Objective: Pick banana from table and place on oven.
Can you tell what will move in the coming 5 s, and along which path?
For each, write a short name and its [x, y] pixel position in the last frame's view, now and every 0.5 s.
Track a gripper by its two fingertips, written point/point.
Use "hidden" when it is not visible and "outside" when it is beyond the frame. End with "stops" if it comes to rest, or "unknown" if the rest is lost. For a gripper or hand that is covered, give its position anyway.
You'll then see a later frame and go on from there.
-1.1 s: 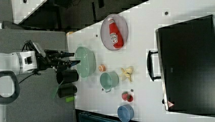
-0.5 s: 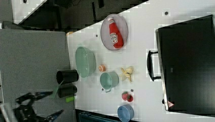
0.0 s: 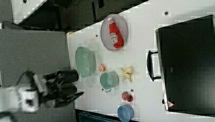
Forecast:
yellow peeled toy banana: [127, 73] [127, 73] [127, 73] [126, 72] [125, 71] [114, 69] [97, 66] [81, 62] [103, 63] [146, 65] [179, 66]
black two-finger robot gripper: [65, 74]/[84, 93] [99, 73]/[109, 86] [112, 73]/[118, 83] [116, 73]/[122, 81] [120, 74]/[126, 78] [110, 72]/[116, 76] [93, 68]/[101, 73] [76, 65]/[86, 70] [97, 66]/[108, 71] [140, 69]/[150, 76] [171, 70]/[182, 79]

